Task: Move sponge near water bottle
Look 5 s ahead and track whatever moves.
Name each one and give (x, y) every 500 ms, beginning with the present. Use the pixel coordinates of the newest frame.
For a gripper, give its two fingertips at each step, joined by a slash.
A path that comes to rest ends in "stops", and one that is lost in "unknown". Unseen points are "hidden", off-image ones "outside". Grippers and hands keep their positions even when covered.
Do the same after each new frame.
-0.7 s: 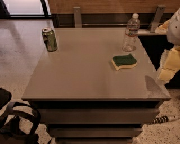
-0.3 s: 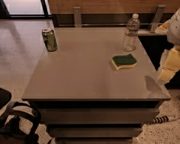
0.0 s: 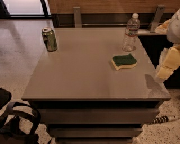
green and yellow sponge: (124, 62) (124, 62) (124, 62) (124, 62) (124, 62) (124, 62) (122, 63) (120, 64) (119, 63) (112, 51) (97, 43)
robot gripper: (158, 80)/(155, 31) (146, 69)/(152, 32) (138, 66)/(150, 37) (133, 68)/(149, 42) (128, 71)/(144, 46) (123, 72)/(137, 50) (120, 71)/(130, 56) (119, 69)/(127, 57) (118, 68)/(126, 55) (111, 56)/(121, 43) (96, 47)/(106, 36)

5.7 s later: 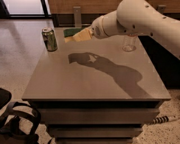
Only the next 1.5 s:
green and yellow sponge: (75, 35) (74, 40) (73, 44) (73, 44)
robot gripper: (73, 38)/(82, 30) (72, 43)/(80, 36) (70, 47)/(78, 41) (70, 47)/(78, 41)

